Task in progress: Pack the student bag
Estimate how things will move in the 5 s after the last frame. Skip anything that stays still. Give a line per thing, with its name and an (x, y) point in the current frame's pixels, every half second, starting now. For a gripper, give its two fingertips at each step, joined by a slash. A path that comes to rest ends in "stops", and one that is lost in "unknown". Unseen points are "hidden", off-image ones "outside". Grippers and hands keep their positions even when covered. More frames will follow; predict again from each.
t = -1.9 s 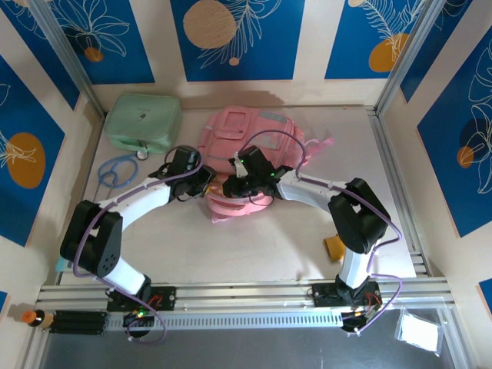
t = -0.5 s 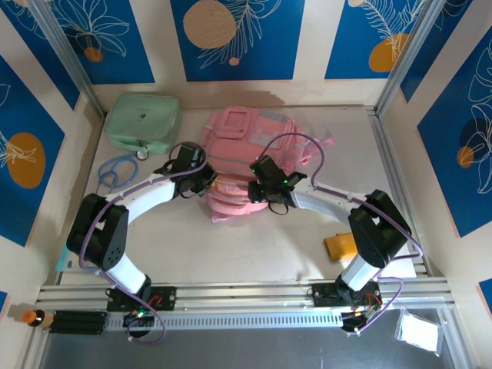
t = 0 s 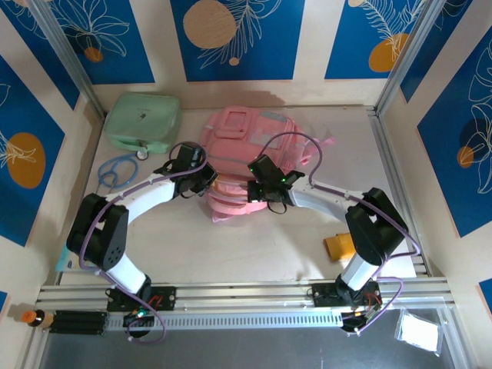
pink backpack: (249, 159) (248, 159) (240, 160) (237, 160) (237, 160) (237, 160) (239, 161) (244, 161) (248, 161) stops
robot's left gripper: (214, 177)/(214, 177) (210, 176)/(210, 175) (191, 177)/(197, 168) (204, 181)/(207, 175) (205, 179)/(205, 178) (204, 179)/(204, 179) (206, 181)/(206, 181) (227, 190)/(229, 189) (226, 193)/(232, 188) stops
robot's right gripper: (257, 191)/(257, 191) (269, 186)/(270, 186) (238, 185)/(238, 185) (229, 190)/(229, 190) (232, 191)/(232, 191) (262, 180)/(263, 179) (275, 170)/(287, 171) (258, 168)/(271, 172) (257, 165)/(270, 171) (254, 170)/(267, 174) (251, 184)/(263, 186)

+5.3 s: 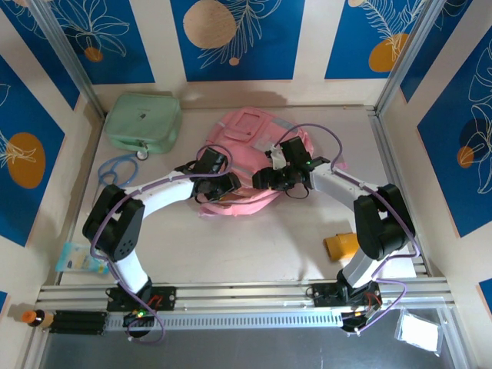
robot's left gripper: (225, 194)/(237, 188) (223, 193)/(240, 184) (223, 193)/(241, 184) (222, 192)/(240, 183) (222, 185)/(241, 181) (242, 188)/(255, 189) (243, 190)/(253, 191) (247, 193)/(249, 193) (251, 192)/(251, 192) (263, 192)/(263, 192) (256, 192)/(256, 192)
robot's right gripper: (254, 185)/(265, 185) (256, 189)/(264, 187) (259, 189)/(259, 189) (252, 189)/(256, 188) (273, 172)/(286, 176) (282, 169)/(294, 176) (282, 170)/(294, 177) (282, 170)/(293, 177) (279, 171)/(288, 179) (274, 174)/(279, 181) (277, 175)/(277, 175)

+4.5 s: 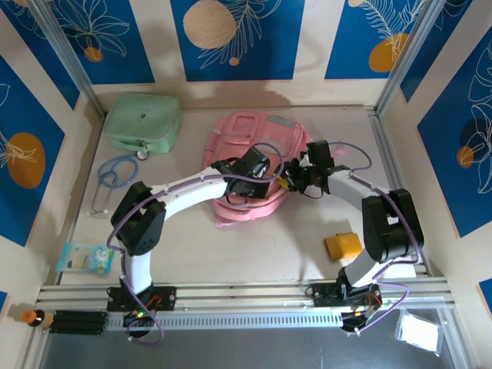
pink backpack: (255, 164) (256, 164) (258, 164) (267, 160) (270, 158) (270, 158) (271, 158) (271, 158) (261, 158) (255, 160) (254, 160)
robot's left gripper: (263, 192)/(263, 192) (255, 192)/(256, 192) (233, 186)/(233, 187) (260, 186)/(260, 186) (278, 187)/(279, 187) (278, 188)/(279, 188) (269, 188)/(270, 188) (246, 183)/(246, 183) (234, 179)/(235, 180) (203, 178)/(221, 184) (193, 166)/(219, 174)
robot's right gripper: (274, 174)/(279, 181) (277, 175)/(277, 176) (284, 169)/(284, 169) (295, 163)/(303, 173) (289, 170)/(295, 181) (287, 172)/(290, 178) (289, 175)/(289, 177) (290, 176)/(290, 177) (276, 175)/(277, 176) (281, 175)/(295, 183) (316, 215)/(333, 229)

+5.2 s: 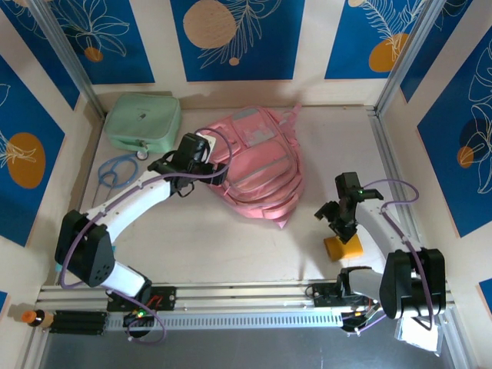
yellow wallet: (343, 246) (342, 244) (324, 224) (321, 220) (320, 219) (319, 213) (324, 200) (330, 186) (328, 184) (322, 178) (300, 175)
robot's left gripper: (194, 162)/(220, 170) (200, 160)/(225, 168) (202, 160)/(228, 167) (205, 157)/(231, 164) (206, 158)/(231, 166) (208, 158)/(233, 165) (243, 164)/(261, 176) (266, 175)/(273, 183) (268, 178)/(272, 181) (269, 177)/(269, 177) (270, 161)/(271, 161)
robot's right gripper: (322, 221)/(338, 236) (323, 224)/(337, 240) (306, 201)/(318, 214) (325, 220)/(332, 231) (323, 223)/(329, 233) (324, 221)/(325, 223) (336, 197)/(337, 198) (336, 191)/(336, 191) (335, 188)/(335, 189) (333, 186)/(333, 187) (307, 179)/(307, 179)

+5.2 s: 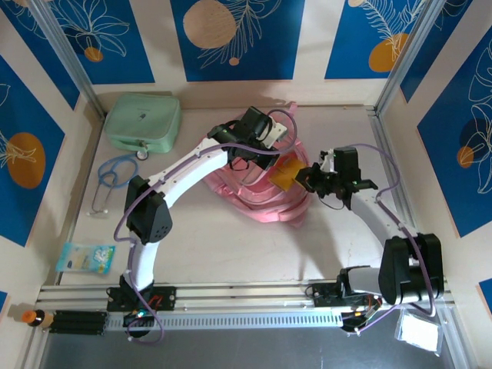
pink backpack: (261, 165) (261, 165) (261, 165) (261, 165) (261, 165) (261, 165) (261, 165) (262, 165) (270, 160) (273, 158) (274, 157)
yellow wallet: (288, 175) (281, 165) (276, 165) hidden hidden hidden hidden hidden hidden hidden hidden
robot's left gripper: (275, 159)/(276, 160) (277, 158)/(277, 158) (275, 155)/(275, 155) (252, 161)/(267, 164) (224, 178)/(234, 173) (233, 175)/(241, 170) (235, 180)/(241, 176) (242, 179)/(242, 178) (260, 172)/(260, 172) stops
robot's right gripper: (296, 177)/(296, 178) (283, 166)/(283, 166) (281, 161)/(286, 168) (306, 170)/(316, 182) (297, 173)/(309, 184) (295, 174)/(307, 185) (294, 174)/(306, 185) (286, 178)/(299, 187) (269, 186)/(280, 188) (267, 186)/(276, 187) (268, 183)/(277, 185)

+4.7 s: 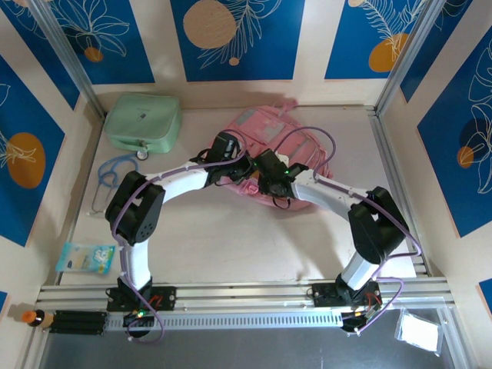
pink backpack: (274, 158) (274, 157) (274, 156) (271, 156) (269, 155) (266, 155) (262, 155) (258, 155) stops
robot's left gripper: (260, 170)/(260, 170) (261, 168)/(261, 168) (259, 168)/(259, 168) (255, 167)/(256, 167) (253, 167)/(254, 167) (248, 166)/(248, 166) (235, 167)/(241, 160) (238, 175)/(244, 166) (241, 172)/(242, 171) stops
robot's right gripper: (267, 184)/(276, 186) (272, 183)/(276, 184) (285, 186)/(288, 187) (284, 187)/(294, 188) (282, 188)/(289, 186) (278, 186)/(282, 185) (273, 186)/(273, 186) (250, 184)/(250, 184) (249, 185)/(252, 184) (250, 183)/(250, 183) (273, 179)/(273, 179)

